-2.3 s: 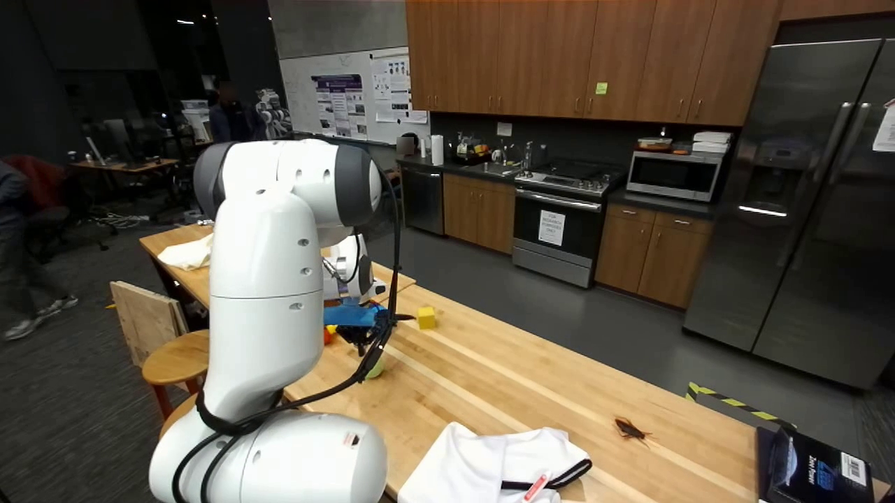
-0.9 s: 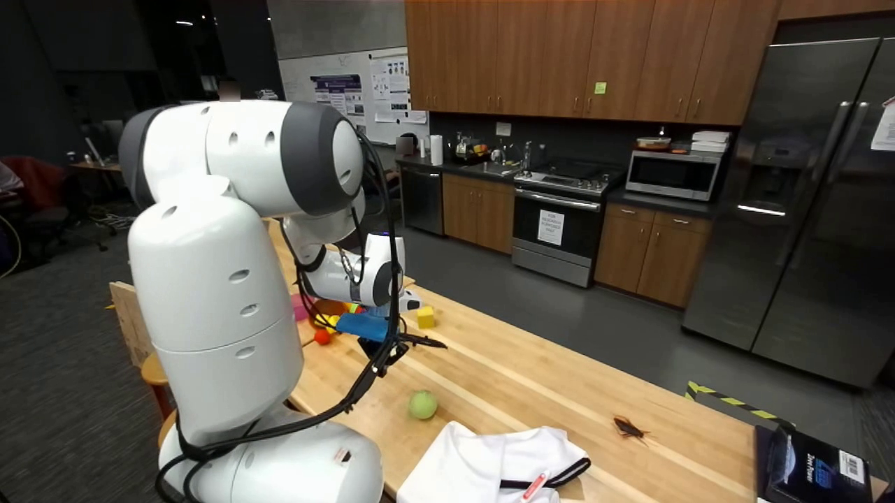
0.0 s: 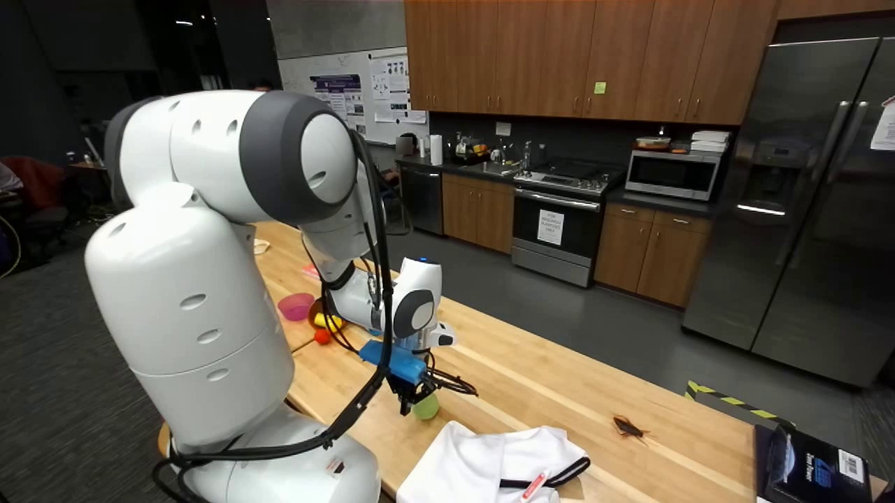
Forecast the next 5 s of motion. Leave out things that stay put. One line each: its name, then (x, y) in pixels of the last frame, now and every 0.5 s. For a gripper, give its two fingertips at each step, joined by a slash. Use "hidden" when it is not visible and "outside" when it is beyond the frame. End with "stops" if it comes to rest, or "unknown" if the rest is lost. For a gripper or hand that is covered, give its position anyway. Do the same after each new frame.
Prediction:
green tennis ball: (425, 405) (425, 405) (425, 405) (424, 405) (426, 406) (429, 407) (432, 408) (430, 404) (414, 392) (394, 375) (383, 366)
gripper: (406, 414)/(406, 414) (414, 412)/(414, 412) (419, 418)/(405, 412) (429, 414)/(399, 404) (440, 401)/(407, 391) (446, 411)/(416, 400) (444, 411)/(421, 405) (441, 408)/(417, 404) (426, 394)/(402, 392) (404, 377)/(381, 378) (395, 366)/(373, 368)

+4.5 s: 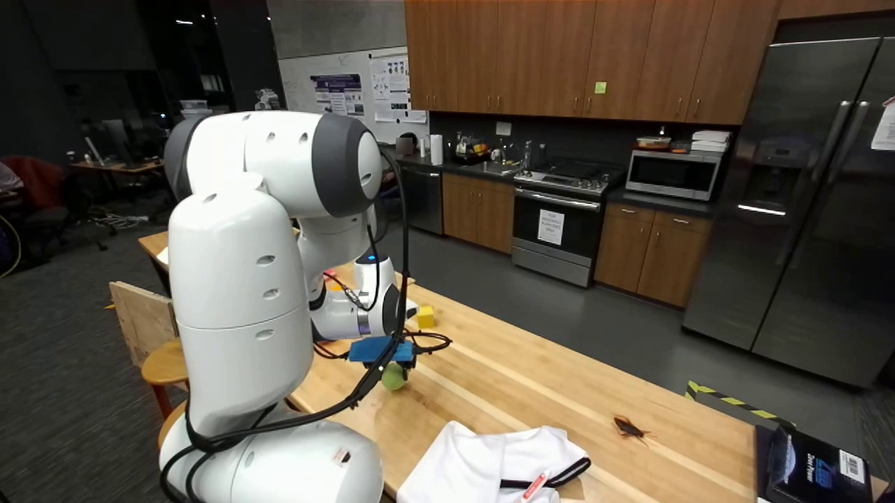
green tennis ball: (394, 376) (384, 367) (376, 354) (369, 346) (368, 344) (368, 344) (368, 344) (373, 348) (400, 356) (437, 366) (484, 391)
gripper: (405, 378)/(382, 378) (395, 367)/(373, 368) (388, 353)/(366, 355) (380, 347)/(359, 349) (381, 346)/(356, 349) (383, 346)/(354, 349) (381, 337)/(353, 343) (382, 344)/(362, 348) (405, 347)/(385, 352) (449, 360)/(427, 361) (501, 389)/(476, 384)

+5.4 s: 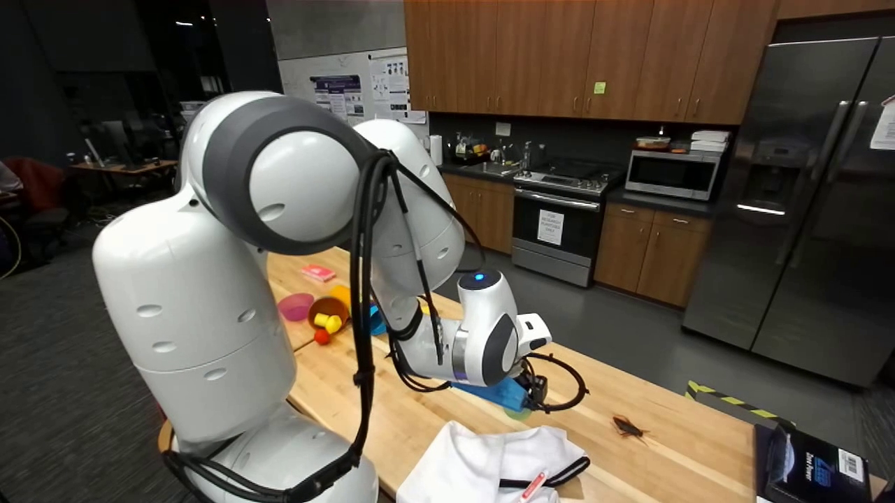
green tennis ball: (517, 405) (507, 425) (505, 431) (484, 416) hidden hidden hidden hidden hidden (407, 313) (406, 313)
gripper: (533, 405)/(508, 396) (523, 430)/(499, 413) (524, 440)/(502, 420) (524, 440)/(494, 414) (526, 436)/(492, 412) (485, 393)/(451, 384) (412, 351)/(382, 353) (391, 323)/(364, 332) (380, 310)/(355, 322) (394, 285)/(371, 299) (409, 282)/(390, 295)

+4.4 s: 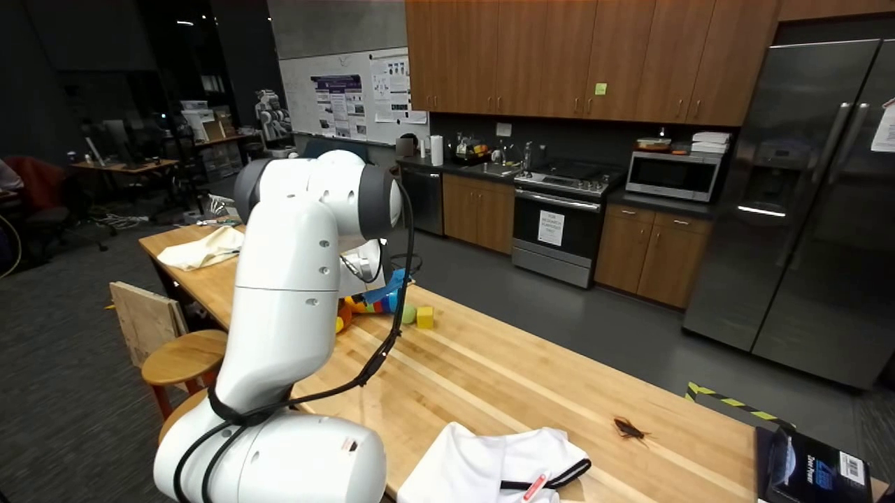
green tennis ball: (407, 313) (406, 313) (406, 313) (406, 314) (407, 314) (405, 318) (402, 327) (395, 333) (386, 332) stops
gripper: (390, 289)/(367, 303) (408, 281)/(387, 295) (402, 287)/(394, 294) (400, 296)/(400, 296) (407, 305)/(407, 305) (410, 308)/(409, 309) (424, 358)/(424, 358) (436, 376)/(429, 378) (438, 377)/(421, 382) (425, 361)/(397, 371) (405, 347)/(379, 358)

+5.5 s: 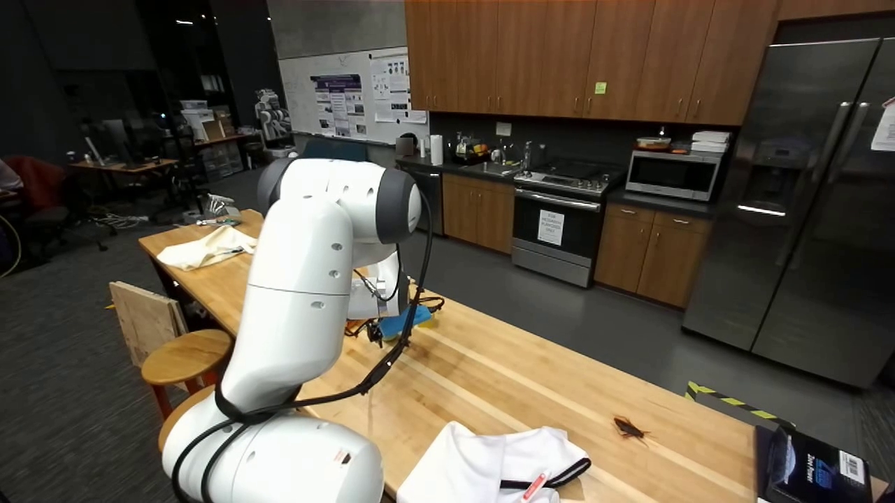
green tennis ball: (389, 333) (387, 331) (386, 330) (403, 333) (421, 336) (447, 350) (467, 369) (457, 374) (434, 368) (422, 358) (415, 350)
gripper: (408, 334)/(382, 345) (401, 323)/(375, 334) (394, 320)/(367, 329) (399, 324)/(381, 332) (426, 327)/(408, 336) (464, 349)/(444, 355) (499, 373)/(477, 379) (461, 374)/(439, 375) (444, 370)/(422, 370) (427, 361)/(405, 364) (426, 347)/(404, 350)

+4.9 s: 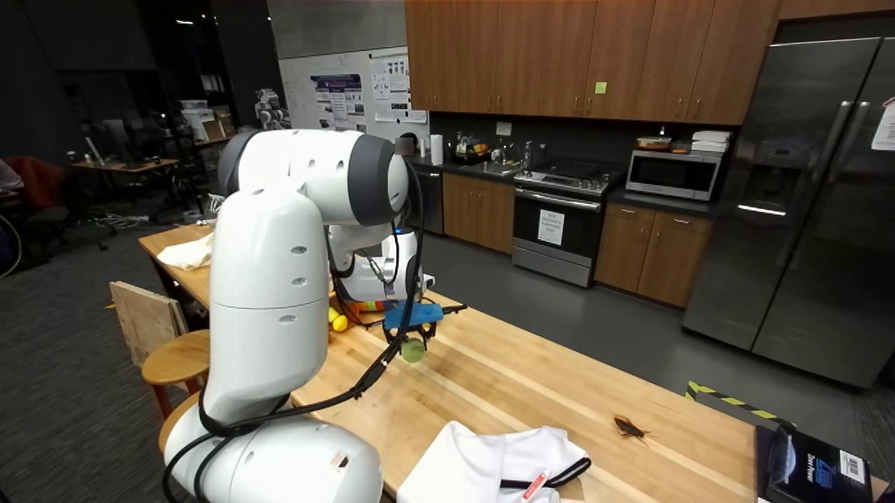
green tennis ball: (413, 351) (420, 350) (428, 348) (433, 349) (438, 351) stops
gripper: (424, 350)/(402, 353) (440, 349)/(418, 351) (449, 347)/(427, 348) (442, 350)/(421, 350) (451, 350)/(431, 350) (455, 350)/(434, 350) (457, 349)/(430, 349) (459, 342)/(431, 345) (456, 344)/(428, 348) (447, 343)/(419, 349) (425, 341)/(397, 345)

